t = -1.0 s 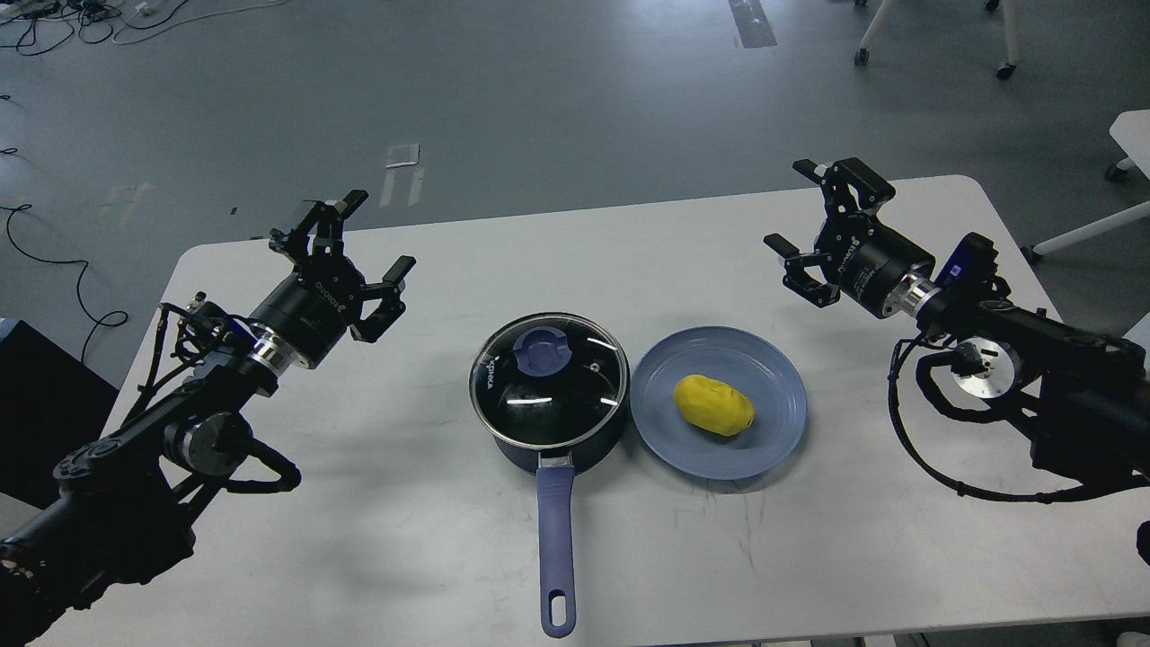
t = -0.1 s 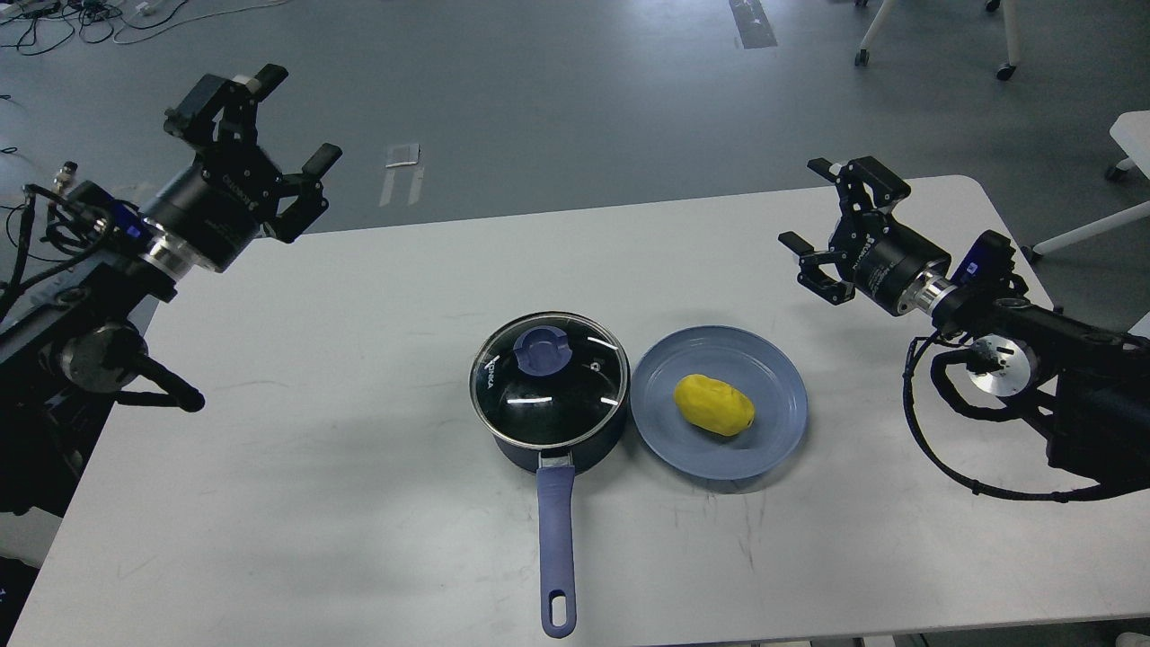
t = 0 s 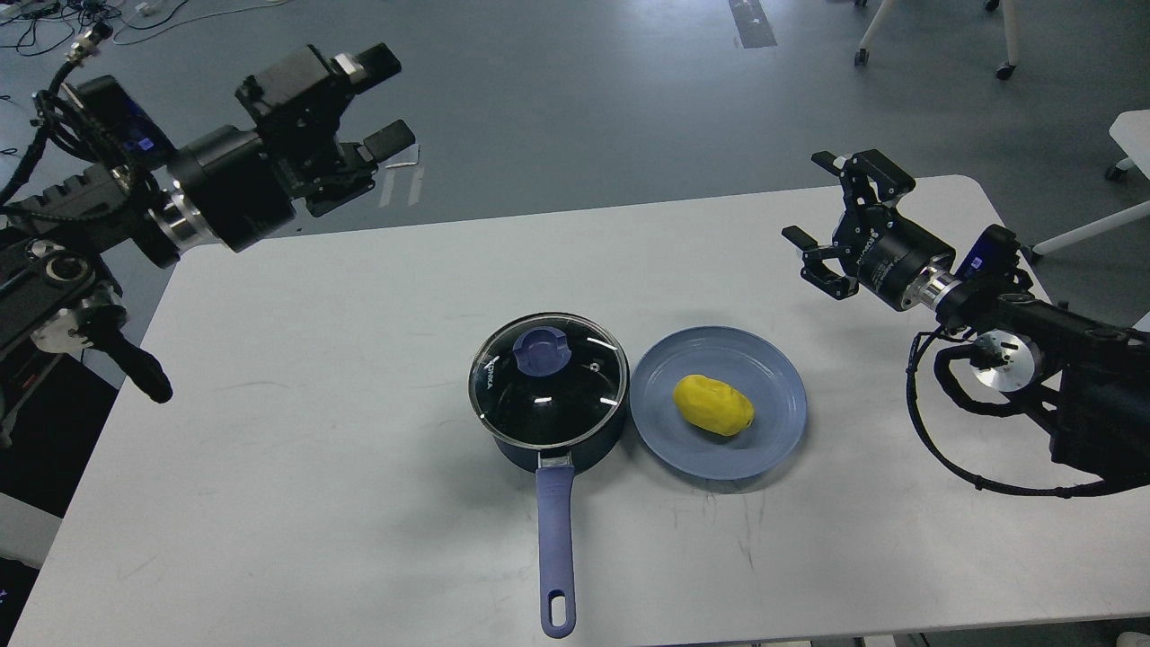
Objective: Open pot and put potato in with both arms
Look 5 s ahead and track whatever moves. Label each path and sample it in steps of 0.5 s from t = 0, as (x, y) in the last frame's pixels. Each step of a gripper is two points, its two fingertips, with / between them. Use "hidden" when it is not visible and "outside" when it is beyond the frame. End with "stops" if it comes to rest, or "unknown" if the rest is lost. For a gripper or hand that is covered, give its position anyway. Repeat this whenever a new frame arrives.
glass lid with blue knob: (550, 379) (550, 379) (550, 379) (550, 379) (550, 379) (550, 379) (485, 305) (302, 398) (294, 408) (279, 430) (282, 437)
robot's left gripper: (364, 33)/(391, 109) (568, 306)/(524, 257) (566, 361)/(524, 310) (578, 370)/(537, 322) (577, 378)/(540, 334) (578, 361)/(557, 336) (495, 283)/(470, 255) (322, 384)/(292, 367) (319, 384)/(288, 373) (301, 405)/(262, 393) (302, 401)/(246, 388)
robot's right gripper: (821, 155)/(790, 224) (825, 158)/(795, 227) (833, 160)/(803, 229) (837, 161)/(807, 230) (837, 162)/(807, 230) (836, 166)/(806, 234) (836, 166)/(806, 235) (835, 166)/(805, 235) (836, 169)/(806, 237) (837, 174)/(807, 242) (854, 168)/(823, 236)

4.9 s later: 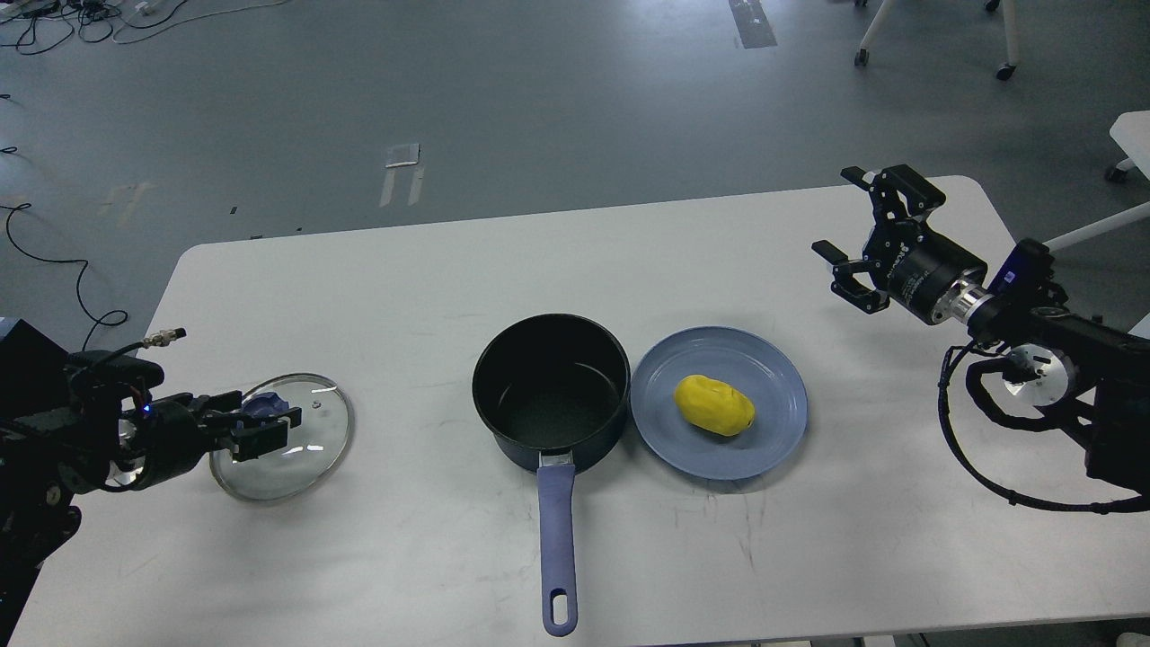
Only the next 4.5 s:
yellow potato: (713, 404) (713, 404) (713, 404) (713, 404) (713, 404) (708, 404) (650, 293) (589, 340) (574, 381) (559, 421)
robot's left gripper: (302, 411)/(246, 396) (274, 158)/(261, 209) (205, 49)/(256, 131) (200, 50)/(253, 131) (202, 50)/(255, 131) (202, 50)/(256, 131) (202, 49)/(255, 131) (208, 50)/(261, 131) (210, 51)/(263, 132) (243, 82)/(291, 159)
robot's right gripper: (850, 170)/(820, 238) (824, 117)/(812, 189) (655, 248)/(708, 242) (688, 403)/(722, 346) (699, 426)/(730, 371) (687, 405)/(696, 389) (627, 292)/(641, 274) (560, 345)/(589, 316) (537, 338)/(587, 304) (658, 86)/(691, 134)

